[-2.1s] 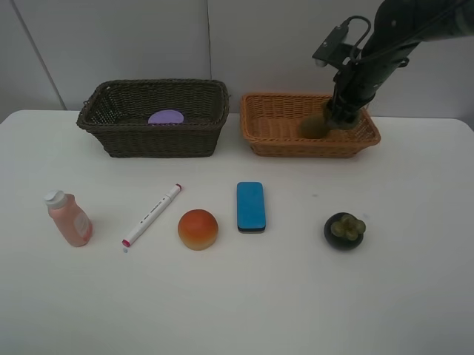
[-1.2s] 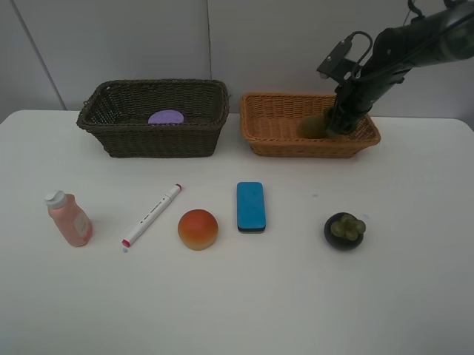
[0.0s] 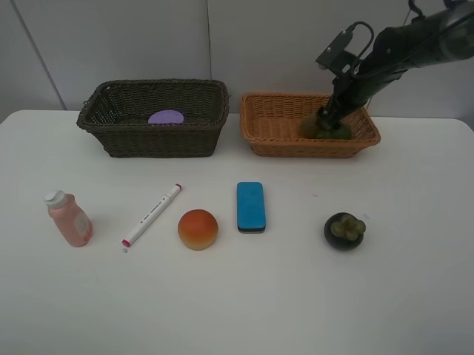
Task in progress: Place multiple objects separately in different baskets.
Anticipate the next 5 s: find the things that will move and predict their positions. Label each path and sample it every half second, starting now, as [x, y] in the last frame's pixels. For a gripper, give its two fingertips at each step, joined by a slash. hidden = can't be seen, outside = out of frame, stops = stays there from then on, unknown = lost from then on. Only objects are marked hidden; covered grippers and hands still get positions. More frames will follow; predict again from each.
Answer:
black robot gripper: [322, 129]/[343, 118] [322, 129]/[343, 119] [322, 129]/[343, 119] [321, 126]/[343, 116] [326, 144]/[353, 133] [332, 168]/[367, 154] [338, 192]/[380, 176] [333, 208]/[378, 195] [327, 223]/[376, 214] [327, 231]/[375, 222] [324, 242]/[372, 234]

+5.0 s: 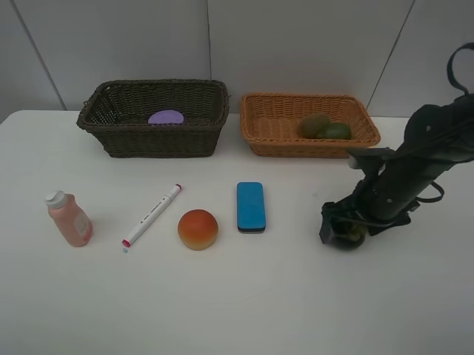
dark mangosteen: [346, 231] [346, 231] [346, 231] [348, 231] [355, 230] [356, 229] [355, 217] [345, 169] [334, 108] [319, 96] [301, 96]
black robot gripper: [324, 242]/[372, 234] [323, 241]/[371, 234] [323, 241]/[371, 234] [325, 241]/[371, 234] [332, 240]/[370, 233] [333, 240]/[371, 232] [331, 228]/[371, 219] [322, 179]/[363, 170] [313, 116]/[351, 109] [300, 103]/[333, 97] [285, 102]/[313, 98]

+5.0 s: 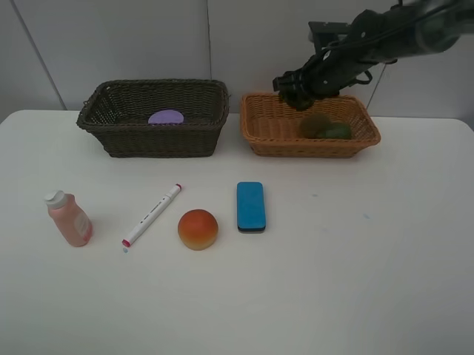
dark mangosteen: [300, 96] [297, 103] [292, 112] [278, 122] [275, 115] [288, 114] stops
black robot gripper: [284, 102]/[311, 98] [279, 108]/[308, 104] [278, 109]/[310, 105] [275, 109]/[313, 105] [275, 107]/[314, 103] [274, 102]/[316, 97] [263, 111]/[307, 106] [245, 133]/[292, 130] [237, 158]/[287, 155] [231, 184]/[282, 179] [230, 199]/[279, 191]

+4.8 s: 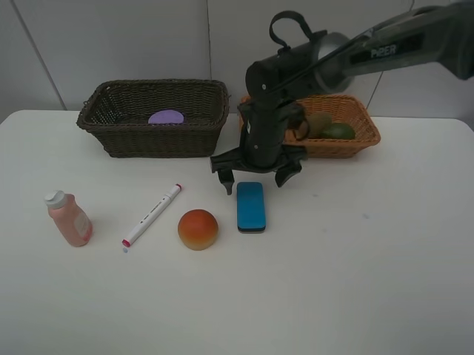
blue board eraser: [251, 207] [251, 207] [251, 207] [251, 207] [252, 207] [254, 208] [256, 208] [256, 208] [261, 197] [265, 173] [249, 129]
black robot gripper: [230, 195]/[279, 186] [230, 205]/[279, 197] [232, 205]/[280, 196] [234, 205]/[282, 196] [236, 205]/[281, 197] [239, 205]/[276, 198] [242, 205]/[272, 199] [242, 205]/[272, 199] [246, 195]/[276, 189] [249, 172]/[281, 164] [231, 128]/[264, 120]

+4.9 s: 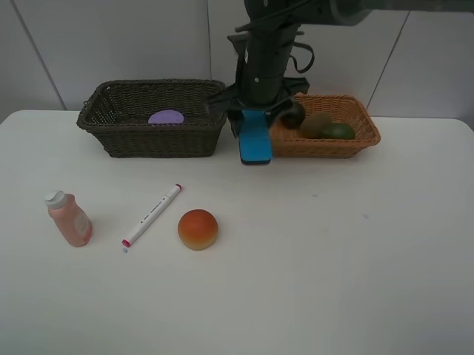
blue board eraser: [254, 136] [233, 108] [215, 96] [197, 85] [183, 78] [183, 86] [182, 89] [183, 96] [194, 122] stops
black robot gripper: [236, 137]/[270, 129] [216, 102]/[247, 95] [199, 93]/[229, 87] [183, 83]/[211, 79] [170, 78]/[197, 75] [170, 87]/[196, 84] [169, 91]/[196, 88] [166, 93]/[196, 89] [163, 93]/[203, 86] [164, 78]/[204, 72] [176, 56]/[221, 48]

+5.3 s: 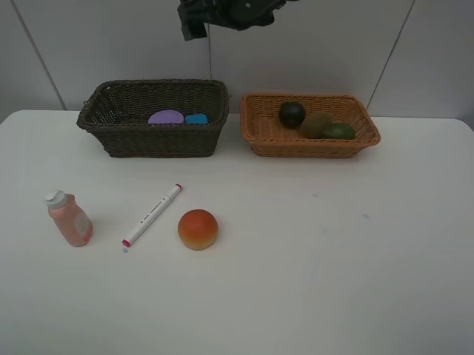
black robot gripper: [190, 39]/[238, 30] [255, 59]/[311, 50] [310, 100]/[368, 89] [364, 125]/[405, 134] [454, 144]/[473, 154] outside outside outside outside outside outside

